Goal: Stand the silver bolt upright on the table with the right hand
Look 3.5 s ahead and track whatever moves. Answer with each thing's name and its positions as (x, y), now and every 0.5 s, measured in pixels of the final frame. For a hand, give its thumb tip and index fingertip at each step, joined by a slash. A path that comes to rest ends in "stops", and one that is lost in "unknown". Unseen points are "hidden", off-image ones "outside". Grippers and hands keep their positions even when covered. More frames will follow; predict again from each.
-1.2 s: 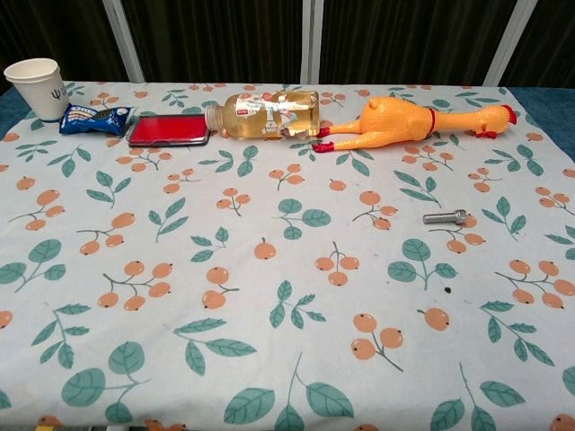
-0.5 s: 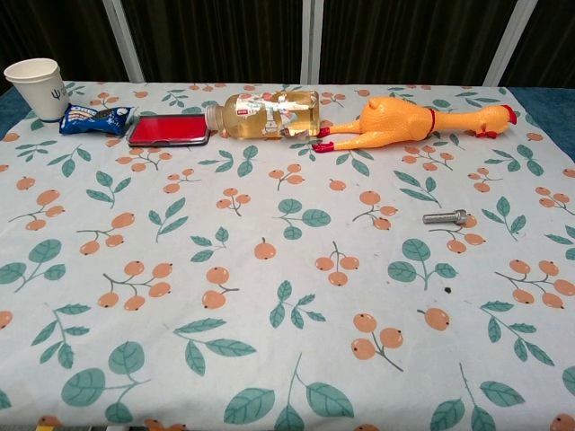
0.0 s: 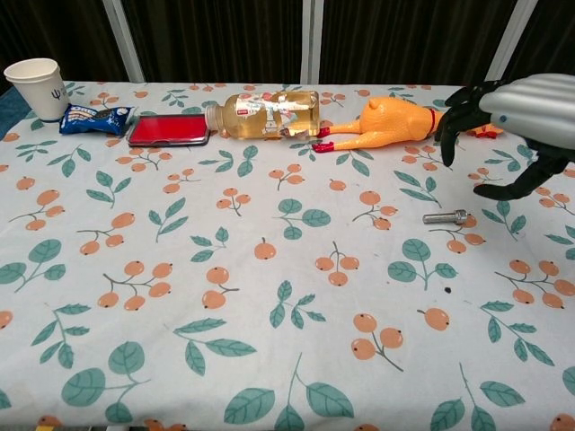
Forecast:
silver bolt: (447, 217) (447, 217) (447, 215) (452, 207) (453, 198) stops
right robot hand: (475, 189)/(447, 165) (444, 231)/(428, 213) (434, 223)/(421, 210) (443, 212)/(434, 205) (460, 189)/(450, 181) (463, 187)/(452, 179) (497, 168)/(475, 146) (552, 136)/(518, 98)

